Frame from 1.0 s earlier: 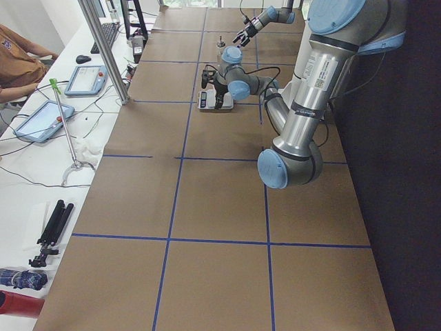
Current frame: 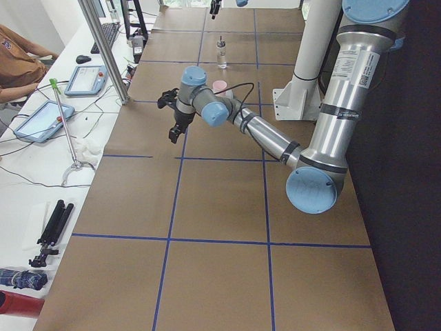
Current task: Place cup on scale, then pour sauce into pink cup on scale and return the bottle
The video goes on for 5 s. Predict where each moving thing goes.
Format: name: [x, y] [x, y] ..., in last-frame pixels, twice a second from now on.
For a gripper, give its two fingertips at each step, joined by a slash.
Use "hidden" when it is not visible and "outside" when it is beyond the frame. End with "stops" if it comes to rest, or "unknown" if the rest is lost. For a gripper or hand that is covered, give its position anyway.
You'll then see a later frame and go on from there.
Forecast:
robot's left gripper: [173, 144]/[182, 134] [150, 190]/[164, 174] [154, 232]/[169, 211] [152, 240]/[168, 219] [154, 226]/[163, 203] [156, 223]/[163, 200] [159, 218]/[167, 196] [161, 216]/[169, 194] [165, 214]/[172, 193] [166, 215]/[174, 194] [163, 219]/[170, 197]
robot's right gripper: [214, 20]/[212, 15] [211, 9]/[208, 3] [215, 3]/outside [217, 4]/[215, 0] [215, 5]/[214, 1] [214, 3]/outside [213, 2]/outside [214, 3]/outside [216, 6]/[214, 2] stops

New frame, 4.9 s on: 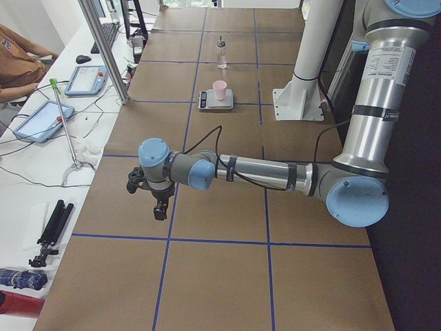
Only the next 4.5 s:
robot's left gripper: [164, 218]/[171, 196] [160, 227]/[166, 205] [158, 229]/[164, 206] [157, 228]/[163, 205] [163, 227]/[169, 204] [173, 223]/[178, 199] [175, 219]/[181, 196] [175, 219]/[181, 195] [172, 224]/[178, 200] [171, 227]/[177, 204]

